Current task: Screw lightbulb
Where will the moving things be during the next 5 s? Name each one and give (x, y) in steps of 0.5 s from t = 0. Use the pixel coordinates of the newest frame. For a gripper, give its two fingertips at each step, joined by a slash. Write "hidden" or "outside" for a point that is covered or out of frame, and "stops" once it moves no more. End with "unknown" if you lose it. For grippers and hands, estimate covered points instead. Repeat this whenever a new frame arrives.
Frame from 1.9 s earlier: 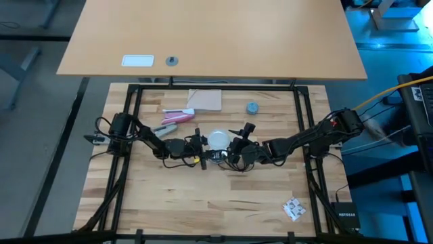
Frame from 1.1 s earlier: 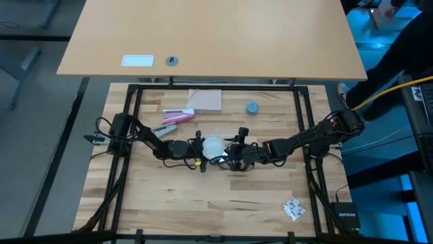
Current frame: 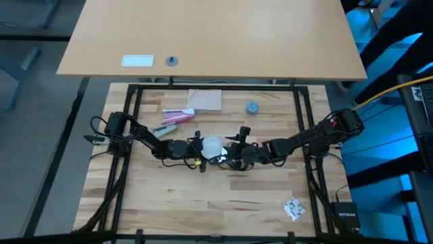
robot's left gripper: (218, 146)/(220, 154) (218, 146)/(220, 153) (218, 146)/(220, 153) (218, 146)/(220, 153) (217, 143)/(219, 151) (219, 143)/(221, 151) (220, 146)/(221, 152) (221, 151)/(220, 158) stops
robot's right gripper: (223, 146)/(226, 138) (224, 147)/(226, 138) (233, 143)/(235, 135) (246, 136)/(250, 127) (244, 139)/(247, 131) (242, 141)/(245, 133) (240, 141)/(243, 133) (240, 147)/(242, 139) (241, 156)/(240, 147) (241, 158)/(240, 149) (228, 166)/(228, 157)

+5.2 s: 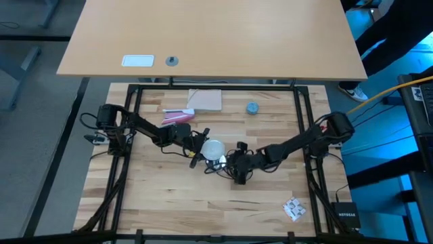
black power cord: (237, 163) (237, 158) (237, 152) (237, 155) (237, 157) stops
robot's right gripper: (227, 169)/(228, 161) (227, 162)/(230, 154) (227, 150)/(230, 142) (228, 149)/(231, 141) (228, 154)/(230, 145) (227, 164)/(229, 155) (221, 172)/(224, 163) (226, 163)/(229, 156) (229, 153)/(233, 146) (228, 152)/(231, 144) (229, 168)/(232, 159)

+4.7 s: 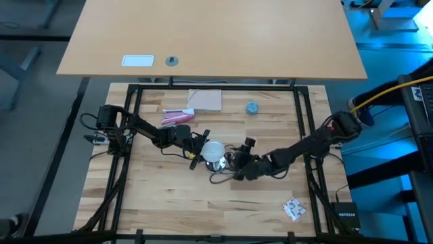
black power cord: (237, 159) (237, 159) (237, 157) (236, 152) (235, 149) (233, 148) (235, 149) stops
robot's right gripper: (228, 158)/(231, 149) (230, 173)/(233, 165) (229, 168)/(233, 160) (230, 157)/(234, 150) (230, 153)/(235, 146) (229, 154)/(233, 147) (229, 163)/(232, 155) (229, 168)/(233, 160) (230, 171)/(233, 162) (230, 170)/(233, 161) (229, 162)/(233, 155)

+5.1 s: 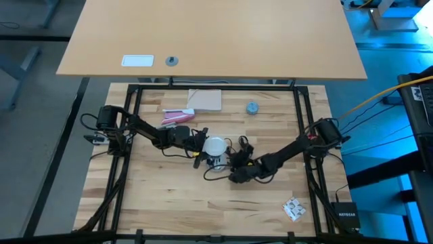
white lightbulb: (215, 146) (218, 142) (217, 142) (214, 144) (214, 144) (215, 143) (216, 139) stops
chrome lamp base: (216, 159) (214, 157) (214, 157) (215, 156) (215, 156) (215, 155) (215, 152) stops
robot's left gripper: (221, 149)/(220, 156) (221, 145)/(221, 151) (221, 145)/(221, 151) (220, 148)/(219, 154) (220, 148)/(220, 154) (221, 147)/(220, 154) (220, 143)/(221, 148) (220, 138)/(221, 144) stops
robot's right gripper: (227, 164)/(231, 156) (221, 167)/(224, 159) (220, 167)/(223, 159) (221, 170)/(222, 161) (222, 165)/(223, 156) (222, 162)/(223, 154) (222, 164)/(223, 155) (222, 165)/(224, 156) (225, 166)/(228, 158) (226, 164)/(227, 159) (218, 164)/(218, 164)

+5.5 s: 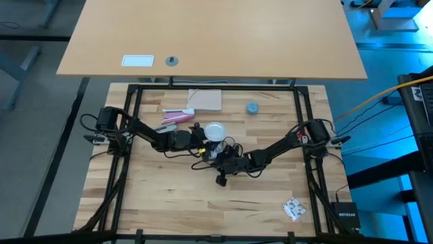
white lightbulb: (215, 133) (214, 134) (214, 133) (214, 134) (214, 138) (214, 148) (214, 148) (213, 147) (210, 141) (204, 138) (201, 139)
chrome lamp base: (214, 148) (214, 148) (214, 148) (214, 148) (215, 150) (216, 155) (216, 155) (216, 155) (212, 149) (206, 147) (204, 151)
robot's left gripper: (218, 136)/(220, 141) (218, 136)/(220, 141) (218, 136)/(220, 141) (218, 137)/(220, 143) (219, 141)/(220, 147) (220, 150)/(219, 156) (220, 155)/(218, 161) (221, 150)/(220, 156) (221, 144)/(220, 150) (211, 140)/(210, 146) (208, 143)/(207, 149)
robot's right gripper: (211, 166)/(211, 165) (216, 167)/(217, 165) (226, 155)/(226, 153) (226, 158)/(226, 156) (226, 159)/(226, 157) (227, 158)/(227, 156) (227, 158)/(227, 156) (226, 152)/(228, 147) (225, 155)/(227, 149) (223, 157)/(224, 150) (217, 160)/(217, 153)

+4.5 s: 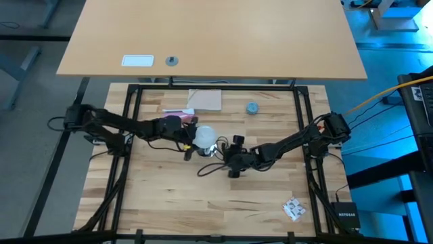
white lightbulb: (204, 138) (201, 139) (200, 136) (201, 134) (202, 127) (202, 127) (202, 128) (202, 130) (201, 132) (201, 134) (200, 138)
chrome lamp base: (206, 147) (204, 151) (203, 153) (202, 155) (204, 151) (204, 153) (204, 154) (204, 156) (203, 159) stops
black power cord: (230, 152) (227, 157) (226, 159) (226, 159) (224, 158) (224, 158) (224, 160) stops
robot's left gripper: (211, 140)/(210, 146) (208, 143)/(207, 149) (207, 143)/(207, 149) (207, 141)/(207, 146) (208, 136)/(208, 141) (209, 135)/(209, 139) (209, 141)/(209, 146) (209, 142)/(209, 147) (206, 144)/(207, 147) (207, 144)/(208, 147) (208, 149)/(207, 155)
robot's right gripper: (223, 157)/(224, 150) (217, 160)/(217, 153) (215, 163)/(214, 157) (214, 164)/(213, 157) (214, 160)/(213, 154) (214, 159)/(213, 153) (212, 158)/(212, 153) (212, 158)/(212, 155) (212, 163)/(211, 159) (212, 161)/(212, 158) (213, 158)/(212, 154)

